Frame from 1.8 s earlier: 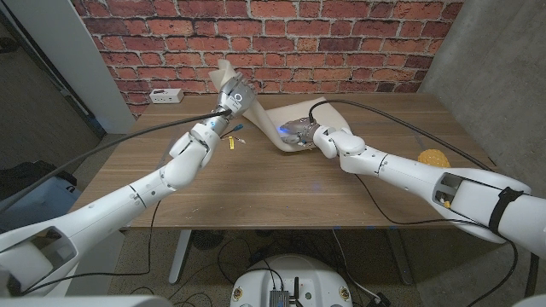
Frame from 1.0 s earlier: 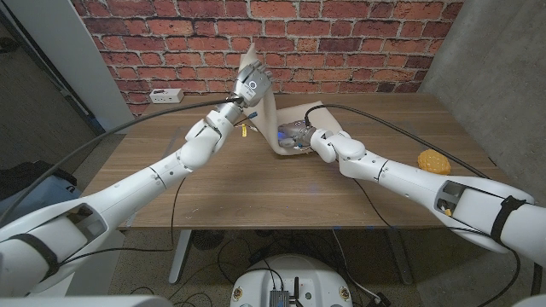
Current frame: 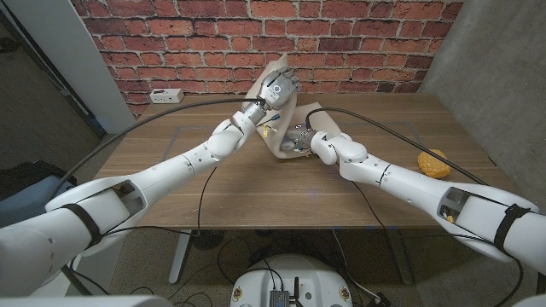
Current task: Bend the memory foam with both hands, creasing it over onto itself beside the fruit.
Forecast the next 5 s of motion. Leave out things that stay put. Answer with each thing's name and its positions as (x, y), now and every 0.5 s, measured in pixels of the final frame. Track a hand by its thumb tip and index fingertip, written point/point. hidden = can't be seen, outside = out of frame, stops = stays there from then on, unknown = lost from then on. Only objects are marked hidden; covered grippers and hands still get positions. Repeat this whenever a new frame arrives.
beige memory foam sheet: (293, 115) (295, 115) (297, 115) (298, 115) (299, 115) (299, 115) (300, 116) (302, 118) (303, 121) stops
left hand: (283, 74)/(288, 67) (290, 79)/(295, 72) (294, 82)/(299, 75) (298, 83)/(303, 76) (301, 84)/(306, 78) (304, 85)/(309, 79) (310, 88)/(314, 82) (318, 93)/(324, 87) (322, 94)/(331, 92) (324, 90)/(335, 93) (323, 84)/(335, 88)
right hand: (282, 148)/(281, 135) (286, 146)/(286, 134) (297, 138)/(299, 125) (309, 128)/(314, 112) (321, 117)/(328, 100) (334, 108)/(343, 90) (347, 100)/(358, 80) (354, 89)/(366, 68) (355, 82)/(368, 61) stops

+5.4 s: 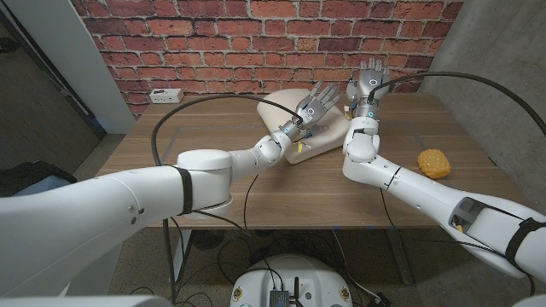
left hand: (321, 81)/(334, 84) (319, 81)/(330, 83) (320, 81)/(331, 83) (323, 82)/(333, 85) (324, 83)/(333, 87) (324, 84)/(333, 88) (322, 85)/(333, 89) (322, 91)/(326, 86) (321, 96)/(320, 82) (321, 101)/(314, 79) (314, 108)/(305, 90)
right hand: (351, 81)/(363, 61) (346, 92)/(360, 71) (345, 101)/(359, 81) (342, 110)/(356, 92) (340, 118)/(353, 102) (338, 124)/(351, 109) (336, 128)/(350, 113) stops

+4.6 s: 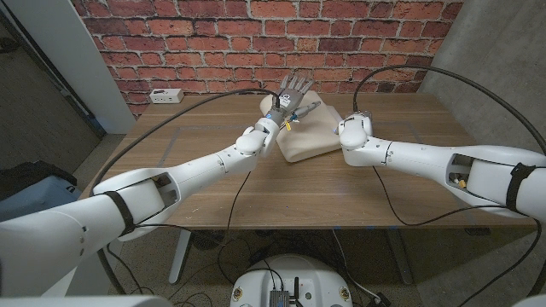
left hand: (320, 102)/(312, 80) (312, 110)/(303, 93) (305, 118)/(295, 105) (302, 126)/(293, 115) (301, 130)/(293, 119) (300, 132)/(292, 120) (299, 131)/(289, 119) (298, 131)/(287, 118) (291, 111)/(280, 98) (281, 95)/(268, 83) (269, 86)/(256, 75)
right hand: (334, 130)/(347, 117) (334, 130)/(347, 117) (333, 130)/(347, 117) (333, 130)/(346, 117) (333, 130)/(346, 116) (333, 130)/(346, 116) (332, 129)/(346, 116) (332, 128)/(346, 116) (331, 123)/(346, 112) (329, 111)/(345, 107) (336, 99)/(338, 92)

